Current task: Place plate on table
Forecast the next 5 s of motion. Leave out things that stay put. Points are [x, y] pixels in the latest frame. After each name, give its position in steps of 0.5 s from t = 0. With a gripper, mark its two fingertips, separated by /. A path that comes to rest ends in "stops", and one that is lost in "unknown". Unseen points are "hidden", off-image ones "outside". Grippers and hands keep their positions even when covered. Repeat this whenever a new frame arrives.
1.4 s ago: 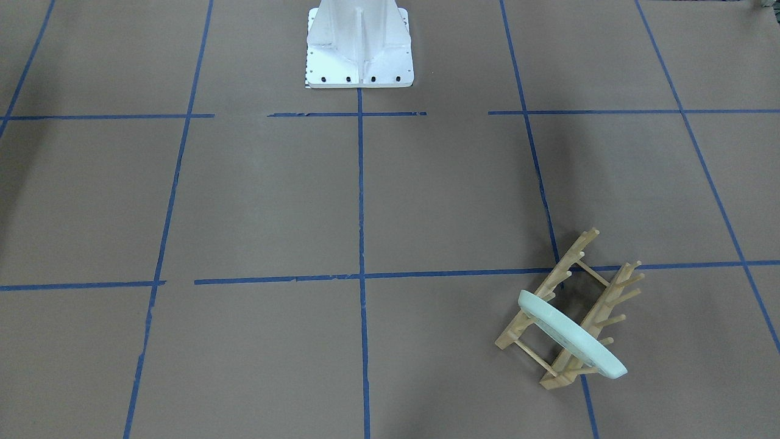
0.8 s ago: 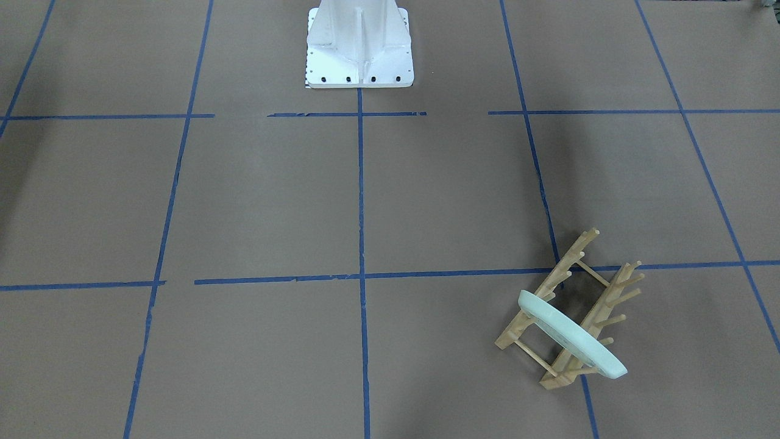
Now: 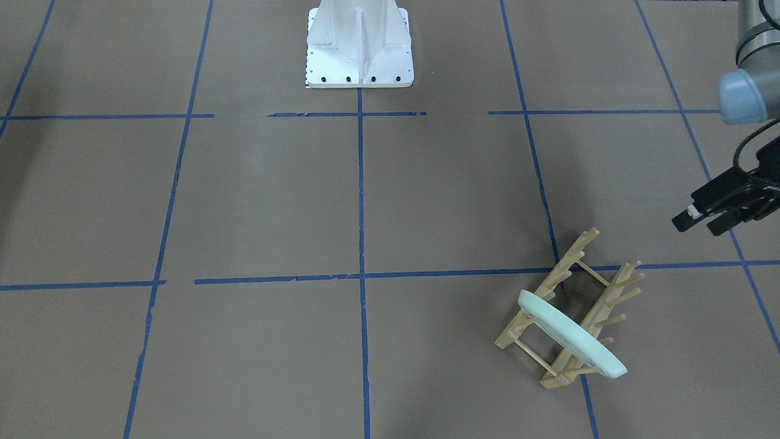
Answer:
pale green plate: [572, 334] [572, 334] [572, 334] [572, 334] [572, 334] [572, 330] [574, 315] [576, 300] [545, 266] [507, 225] [468, 185]
robot's left gripper: [715, 226]/[682, 221] [642, 274]/[635, 277] [613, 317]/[620, 327] [607, 333]/[605, 344] [600, 339]/[595, 347] [589, 342]/[589, 342] [587, 330]/[587, 330] [596, 297]/[596, 297] [502, 241]/[501, 241] [451, 205]/[450, 206] [433, 196]/[432, 197]

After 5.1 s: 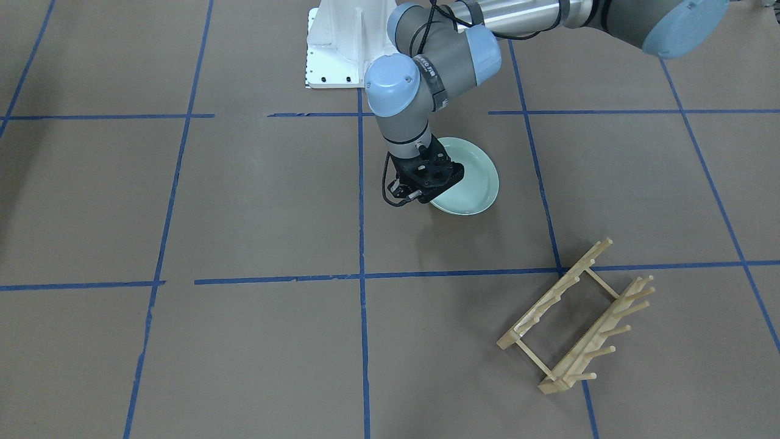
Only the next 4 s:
robot's left gripper: [432, 197]/[431, 198] [451, 192]/[431, 203] [549, 207]/[497, 221] outside/[716, 206] outside outside outside outside outside

